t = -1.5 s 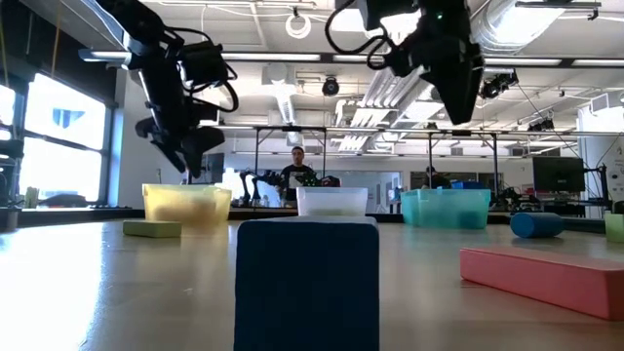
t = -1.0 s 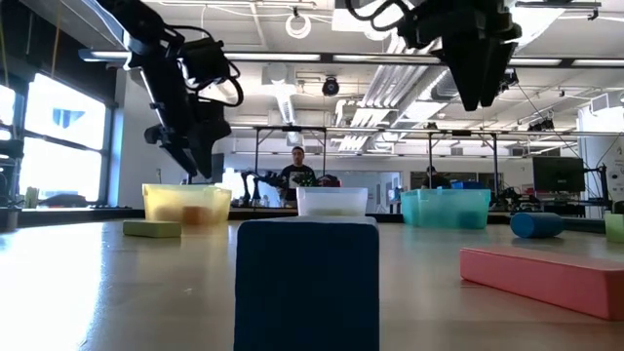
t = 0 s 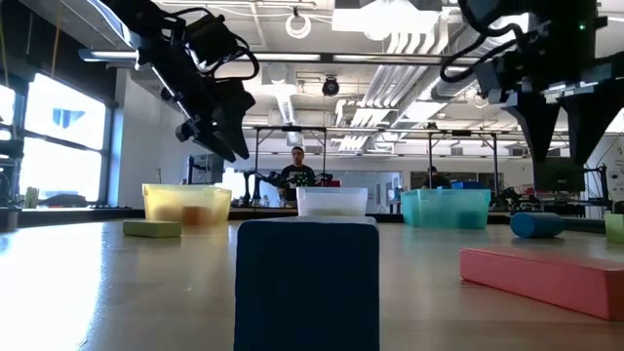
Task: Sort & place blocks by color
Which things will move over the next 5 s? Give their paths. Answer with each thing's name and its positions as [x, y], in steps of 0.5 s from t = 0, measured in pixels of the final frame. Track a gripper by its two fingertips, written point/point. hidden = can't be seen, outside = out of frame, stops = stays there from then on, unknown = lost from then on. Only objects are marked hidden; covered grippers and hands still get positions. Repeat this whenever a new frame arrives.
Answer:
blue cylinder: [536, 225] [536, 225] [536, 225] [534, 221] [468, 194] [424, 163] [430, 174] [437, 185] [442, 199] [444, 217] [444, 217]
robot's left gripper: [236, 160]/[247, 158] [237, 160]/[249, 156] [237, 160]/[249, 156] [237, 160]/[249, 156] [237, 160]/[249, 156] [239, 159]/[252, 155] [246, 157]/[258, 151] [252, 153]/[263, 145] [252, 149]/[259, 139] [235, 143]/[232, 139] [193, 156]/[172, 156]
robot's right gripper: [577, 165]/[542, 162] [551, 190]/[520, 186] [548, 221]/[515, 215] [549, 240]/[536, 237] [456, 203]/[451, 200] [414, 163]/[415, 161] [429, 176]/[433, 176] [435, 193]/[439, 194] [441, 194]/[446, 192] [430, 180]/[440, 182] [412, 147]/[427, 153]

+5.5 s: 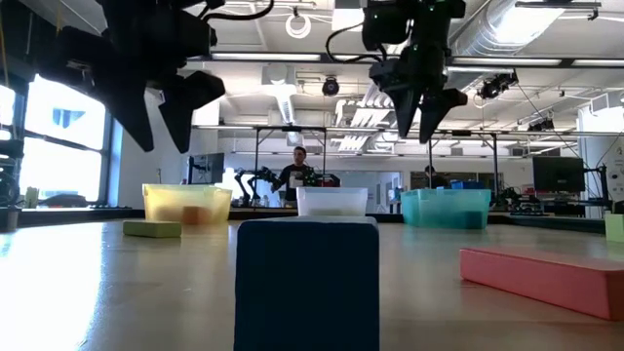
flat green block: [152, 229] [152, 229] [152, 229] [152, 229] [154, 229] [179, 219] [272, 173] [316, 147] [319, 176] [321, 206] [322, 212]
robot's left gripper: [183, 152]/[155, 152] [174, 149]/[142, 149] [174, 149]/[142, 149] [172, 207]/[141, 213] [171, 234]/[145, 240] [176, 230]/[165, 232] [289, 167]/[287, 168] [320, 138]/[324, 138] [325, 160]/[329, 158] [321, 171]/[330, 167] [323, 139]/[331, 132]
robot's right gripper: [404, 138]/[422, 144] [402, 131]/[422, 136] [402, 129]/[422, 134] [401, 129]/[422, 134] [401, 129]/[422, 134] [401, 130]/[421, 134] [407, 118]/[423, 123] [415, 102]/[430, 108] [413, 98]/[428, 108] [427, 93]/[446, 104] [470, 52]/[485, 74]

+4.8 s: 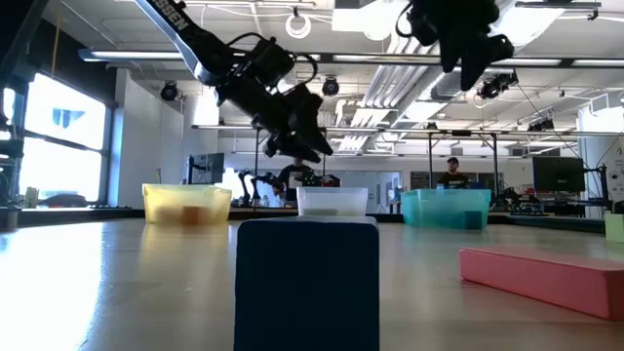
green cube: hidden hidden hidden hidden hidden hidden hidden hidden [421, 150] [353, 168] [342, 165]
robot's left gripper: [321, 160]/[331, 154] [309, 116]/[316, 107] [307, 90]/[310, 78] [309, 83]/[311, 67] [311, 75]/[313, 56] [312, 67]/[313, 47] [312, 67]/[313, 48] [300, 85]/[300, 82] [284, 95]/[284, 103] [275, 108]/[279, 112] [274, 114]/[285, 110]
robot's right gripper: [448, 74]/[465, 90] [507, 25]/[534, 47] outside outside outside outside outside outside [405, 153]/[430, 161] [344, 167]/[357, 171] [338, 166]/[345, 169]

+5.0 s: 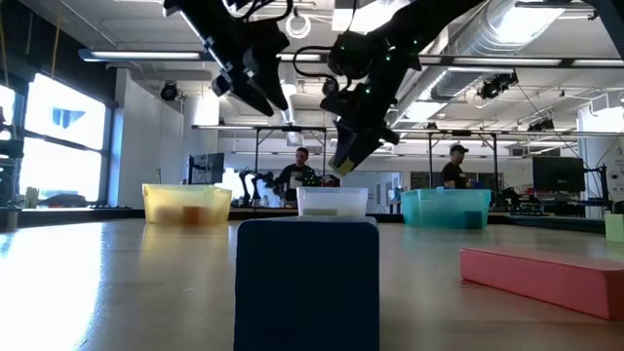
green cube: [342, 165] [338, 168] [335, 186] [332, 205] stops
flat red block: [550, 281] [550, 281] [550, 281] [550, 281] [550, 281] [550, 281] [550, 281] [550, 281] [550, 281] [544, 283] [497, 214]
robot's left gripper: [274, 114]/[285, 110] [282, 112]/[295, 98] [287, 101]/[296, 85] [286, 95]/[284, 82] [274, 77]/[248, 74] [236, 80]/[203, 72] [193, 107]/[161, 100] [193, 107]/[164, 100] [192, 107]/[164, 99] [192, 107]/[164, 99] [196, 111]/[172, 102]
robot's right gripper: [338, 166]/[345, 169] [335, 169]/[341, 171] [336, 167]/[346, 170] [338, 123]/[350, 129] [332, 94]/[348, 104] [330, 73]/[353, 89] outside/[391, 26] [425, 9]/[485, 42] [535, 161]/[598, 166] [559, 311]/[620, 288] [566, 265]/[586, 258]

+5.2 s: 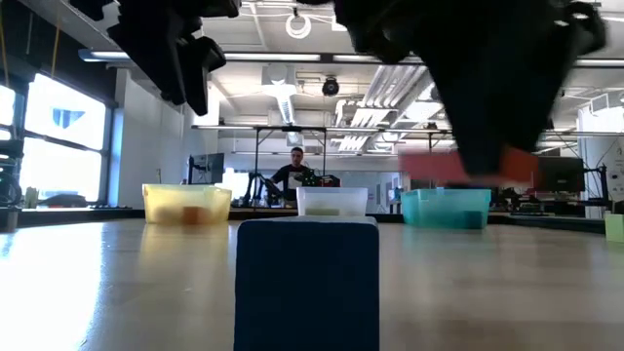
flat red block: [468, 168] [352, 91] [315, 96] [296, 97] [291, 94] [290, 95] [291, 96] [292, 95] [282, 114] [245, 145] [210, 162]
robot's left gripper: [204, 115]/[185, 107] [241, 113]/[236, 95] [268, 109]/[276, 84] [277, 107]/[291, 82] [282, 104]/[295, 79] [285, 100]/[293, 86] [287, 98]/[291, 90] [288, 96]/[289, 94] [286, 105]/[287, 104] [238, 142]/[239, 142] [201, 150]/[203, 150]
robot's right gripper: [492, 180]/[511, 181] [352, 90]/[363, 96] [335, 109]/[337, 110] [314, 115]/[314, 114] [306, 108]/[306, 106] [303, 106]/[302, 104] [303, 107]/[302, 104] [306, 106]/[305, 102] [324, 114]/[324, 108] [352, 125]/[355, 118] [353, 134]/[357, 129]

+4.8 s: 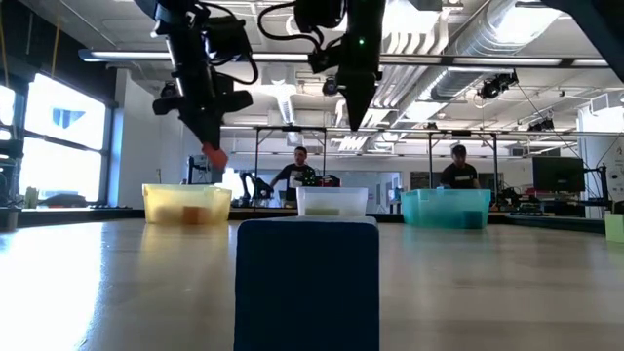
flat red block: [215, 155] [202, 172] [194, 194] [193, 213] stops
green cube: [617, 227] [617, 227] [617, 227] [617, 227] [617, 227] [617, 227] [617, 227] [617, 227] [617, 227] [602, 221] [527, 190]
robot's left gripper: [213, 147]/[214, 147] [199, 153]/[201, 154] [197, 153]/[205, 155] [207, 151]/[215, 152] [231, 142]/[237, 141] [238, 139]/[244, 137] [241, 137]/[249, 135] [243, 136]/[250, 134] [248, 134]/[256, 131] stops
robot's right gripper: [355, 131]/[358, 125] [352, 135]/[358, 130] [372, 135]/[381, 132] [381, 124]/[395, 121] [385, 118]/[407, 115] [493, 154]/[514, 139] [554, 167]/[593, 158] [611, 208]/outside [604, 213]/outside [616, 237]/outside [582, 227]/[607, 223]

